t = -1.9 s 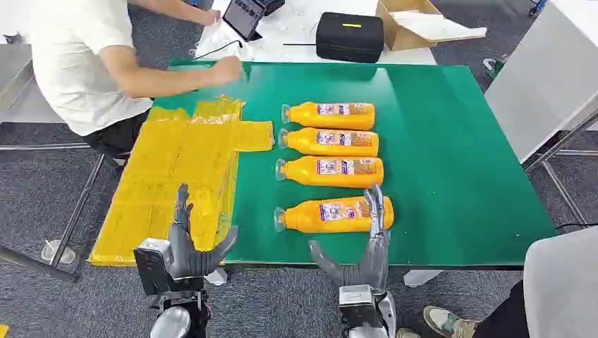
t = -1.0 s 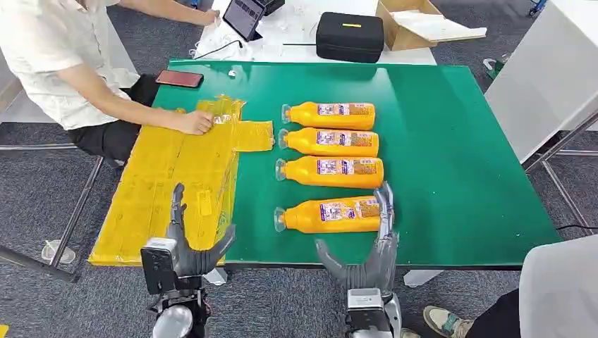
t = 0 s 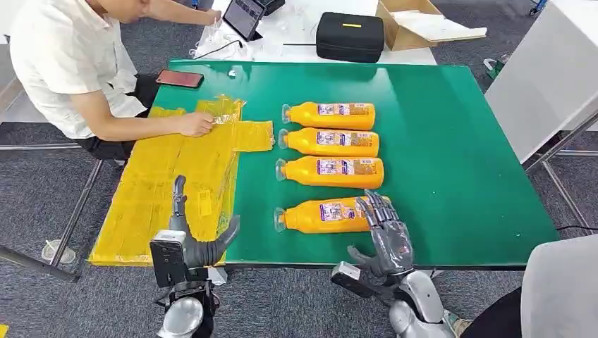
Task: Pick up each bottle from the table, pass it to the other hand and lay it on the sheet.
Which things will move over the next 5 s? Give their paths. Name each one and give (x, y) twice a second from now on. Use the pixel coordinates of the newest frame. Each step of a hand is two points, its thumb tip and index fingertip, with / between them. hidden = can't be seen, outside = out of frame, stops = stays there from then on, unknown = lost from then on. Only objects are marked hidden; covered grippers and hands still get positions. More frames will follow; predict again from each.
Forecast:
orange detergent bottle: (336, 215) (336, 215) (337, 213) (337, 208) (337, 204) (338, 205) (327, 217) (315, 224) (279, 227) (255, 222) (248, 214)
left robot hand: (236, 216)/(181, 176) (244, 215)/(189, 174) (249, 215)/(194, 173) (249, 215)/(194, 173) (249, 216)/(194, 173) (252, 217)/(200, 175) (257, 232)/(217, 190) (259, 238)/(224, 195) (269, 239)/(235, 195) (274, 235)/(243, 193) (268, 225)/(240, 191)
right robot hand: (349, 247)/(358, 199) (347, 244)/(351, 195) (346, 239)/(349, 192) (348, 231)/(354, 191) (349, 222)/(358, 189) (358, 226)/(360, 192) (347, 246)/(349, 207) (335, 255)/(337, 214) (306, 259)/(306, 216) (285, 258)/(284, 211) (281, 253)/(285, 208)
seated person's left-side hand: (210, 115)/(215, 120) (178, 86)/(188, 90) (160, 71)/(173, 73) (162, 76)/(175, 79) (164, 80)/(177, 84) (170, 90)/(179, 98) (153, 83)/(165, 93) (155, 113)/(170, 123) (131, 100)/(139, 106) (59, 38)/(49, 36) (162, 133)/(178, 142)
seated person's right-side hand: (215, 21)/(221, 13) (214, 21)/(221, 13) (214, 22)/(221, 14) (216, 24)/(222, 17) (217, 27)/(223, 21) (215, 29)/(222, 22) (195, 45)/(203, 36) (164, 79)/(171, 78) (154, 91)/(161, 93) (148, 110)/(153, 114) (148, 108)/(153, 112)

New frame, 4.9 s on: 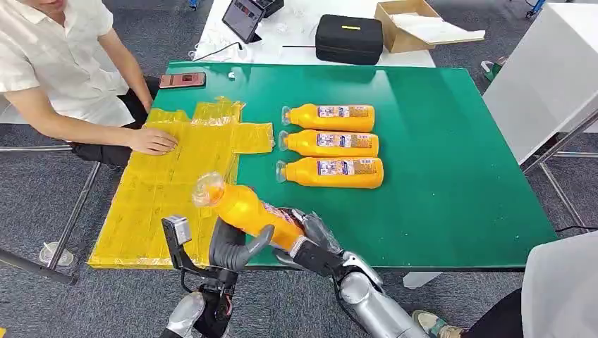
orange detergent bottle: (252, 215) (231, 212) (209, 210) (186, 208) (179, 199) (196, 194) (206, 207) (202, 207) (202, 205) (203, 202) (203, 199)
white handheld scanner: hidden hidden hidden hidden (576, 159) (542, 145) (519, 157) (521, 162) (522, 154) (534, 147) (551, 143)
left robot hand: (272, 226)/(245, 191) (250, 219)/(221, 191) (229, 213)/(198, 191) (207, 207)/(173, 191) (197, 202)/(162, 184) (209, 201)/(189, 176) (227, 211)/(218, 185) (229, 213)/(223, 177) (228, 211)/(225, 177) (228, 208)/(225, 175) (233, 208)/(225, 172)
right robot hand: (278, 253)/(280, 209) (293, 253)/(303, 205) (308, 252)/(325, 201) (325, 253)/(347, 197) (353, 251)/(381, 188) (366, 244)/(403, 176) (354, 242)/(386, 172) (349, 237)/(378, 168) (347, 237)/(374, 168) (343, 238)/(368, 169) (337, 240)/(361, 171)
seated person's left-side hand: (163, 133)/(178, 142) (161, 132)/(177, 142) (160, 132)/(175, 141) (158, 132)/(173, 141) (156, 132)/(171, 141) (155, 132)/(170, 141) (155, 132)/(170, 141) (155, 132)/(170, 141) (155, 132)/(171, 141) (185, 126)/(201, 135) (254, 136)/(267, 147)
human hand with red bracelet on the right: outside outside outside outside (578, 95)/(557, 108) (536, 100)/(512, 111) (501, 119)/(477, 135) (503, 126)/(479, 143) (504, 117)/(482, 133) (521, 105)/(499, 119) (546, 93)/(523, 106)

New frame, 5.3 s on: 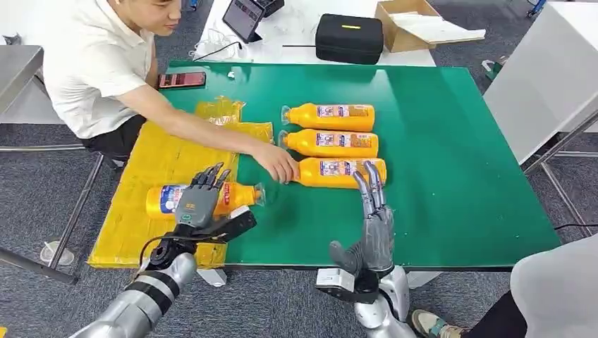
orange detergent bottle: (203, 199) (203, 199) (203, 199) (194, 153) (191, 118) (196, 110) stops
orange detergent bottle: (335, 173) (340, 203) (342, 216) (342, 216) (342, 216) (342, 216) (339, 211) (338, 206) stops
left robot hand: (237, 211)/(230, 170) (260, 226)/(231, 167) (269, 231)/(227, 166) (272, 225)/(224, 162) (276, 223)/(228, 160) (278, 222)/(233, 160) (283, 221)/(236, 159) (284, 221)/(238, 160) (284, 224)/(240, 166) (283, 228)/(242, 173) (282, 233)/(243, 181)
right robot hand: (334, 243)/(356, 173) (331, 249)/(360, 190) (348, 248)/(371, 199) (351, 244)/(372, 195) (349, 241)/(369, 191) (352, 240)/(370, 191) (354, 234)/(363, 189) (359, 227)/(358, 186) (357, 229)/(357, 190) (354, 234)/(358, 196) (347, 238)/(354, 200)
seated person's left-side hand: (292, 162)/(298, 177) (298, 192)/(305, 208) (253, 188)/(257, 210) (200, 137)/(200, 159) (183, 105)/(181, 123) (163, 95)/(159, 108) stops

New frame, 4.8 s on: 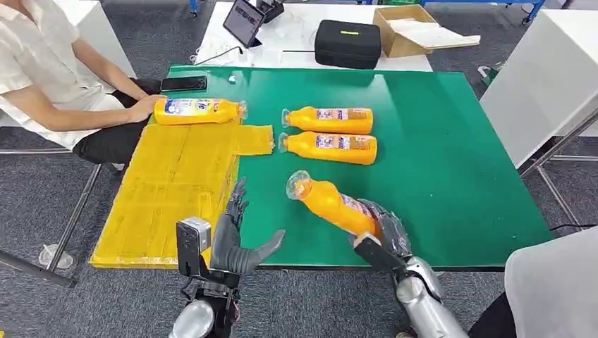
orange detergent bottle: (338, 207) (329, 210) (314, 208) (294, 202) (276, 203) (258, 204) (252, 204) (247, 204) (221, 201) (153, 195) (168, 202)
left robot hand: (283, 231)/(244, 177) (280, 236)/(242, 186) (280, 239)/(246, 191) (283, 233)/(251, 187) (280, 220)/(247, 177) (276, 208)/(244, 167) (275, 204)/(245, 169) (271, 203)/(244, 172) (245, 199)/(215, 171) (188, 189)/(147, 178) (206, 205)/(184, 183)
right robot hand: (352, 237)/(358, 200) (339, 240)/(348, 200) (324, 238)/(334, 195) (308, 234)/(315, 189) (290, 235)/(295, 191) (273, 237)/(276, 193) (265, 241)/(272, 195) (264, 246)/(276, 195) (292, 251)/(307, 195) (348, 258)/(367, 214) (343, 251)/(357, 204)
human hand with red bracelet on the right: outside outside outside outside outside outside outside outside (588, 82)/(579, 97) (552, 84)/(529, 93) (547, 95)/(525, 107)

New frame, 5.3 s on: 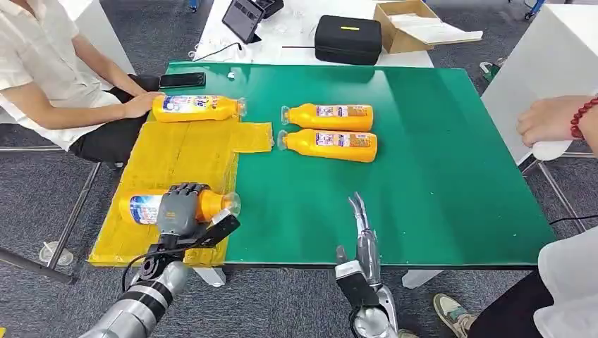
orange detergent bottle: (331, 144) (331, 144) (331, 144) (331, 144) (331, 144) (331, 144) (331, 144) (331, 144) (335, 170) (335, 201) (330, 208)
white handheld scanner: (554, 138) (559, 141) (561, 146) (558, 146) (571, 138) (588, 129) hidden hidden hidden hidden hidden
left robot hand: (217, 215)/(206, 186) (224, 217)/(212, 183) (227, 210)/(219, 174) (227, 207)/(219, 176) (227, 207)/(220, 176) (228, 207)/(221, 176) (231, 213)/(226, 179) (240, 222)/(230, 176) (246, 220)/(228, 169) (250, 215)/(220, 164) (252, 213)/(208, 167)
right robot hand: (340, 247)/(350, 198) (338, 245)/(347, 195) (332, 245)/(344, 194) (314, 246)/(344, 195) (310, 246)/(343, 195) (310, 246)/(343, 194) (311, 246)/(346, 195) (315, 246)/(351, 196) stops
seated person's left-side hand: (160, 93)/(155, 104) (151, 84)/(162, 91) (147, 80)/(153, 88) (157, 91)/(158, 100) (156, 91)/(157, 100) (156, 91)/(157, 100) (134, 64)/(142, 69) (213, 87)/(224, 97) (285, 148)/(292, 164) (289, 184)/(290, 202) (250, 182)/(246, 205)
human hand with red bracelet on the right: (544, 101)/(522, 116) (546, 106)/(524, 122) (546, 116)/(526, 132) (544, 116)/(524, 132) (561, 99)/(542, 114) (585, 78)/(566, 94) outside outside outside outside outside

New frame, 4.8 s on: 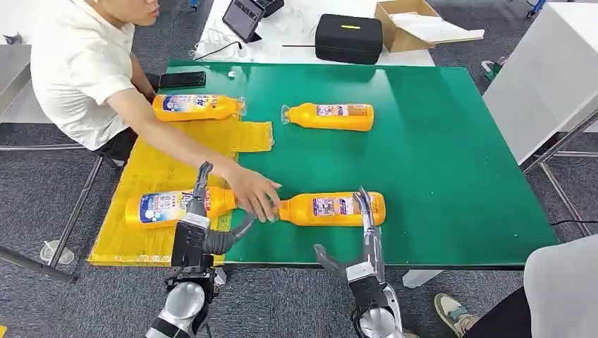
orange detergent bottle: (183, 206) (186, 187) (185, 139) stops
white handheld scanner: hidden hidden hidden hidden (594, 64) (586, 57) (574, 55) (563, 61) (580, 44) hidden hidden
left robot hand: (253, 215)/(210, 163) (251, 210)/(205, 172) (274, 213)/(226, 168) (276, 212)/(232, 167) (284, 216)/(242, 169) (294, 222)/(255, 173) (295, 222)/(257, 172) (298, 222)/(259, 172) (297, 221)/(257, 172) (286, 222)/(244, 175) (263, 243)/(221, 202)
right robot hand: (317, 246)/(355, 193) (322, 247)/(335, 200) (351, 222)/(363, 173) (357, 222)/(362, 174) (360, 227)/(361, 181) (358, 227)/(359, 180) (353, 225)/(353, 180) (349, 221)/(349, 182) (350, 220)/(352, 182) (356, 223)/(357, 185) (353, 241)/(361, 202)
seated person's left-side hand: (280, 187)/(278, 209) (205, 176)/(196, 200) (200, 103)/(207, 120) outside outside outside outside outside outside outside outside
human hand with red bracelet on the right: outside outside outside outside (597, 69)/(579, 53) (592, 63)/(564, 49) (573, 64)/(549, 50) (558, 69)/(540, 55) (582, 48)/(559, 41) outside outside

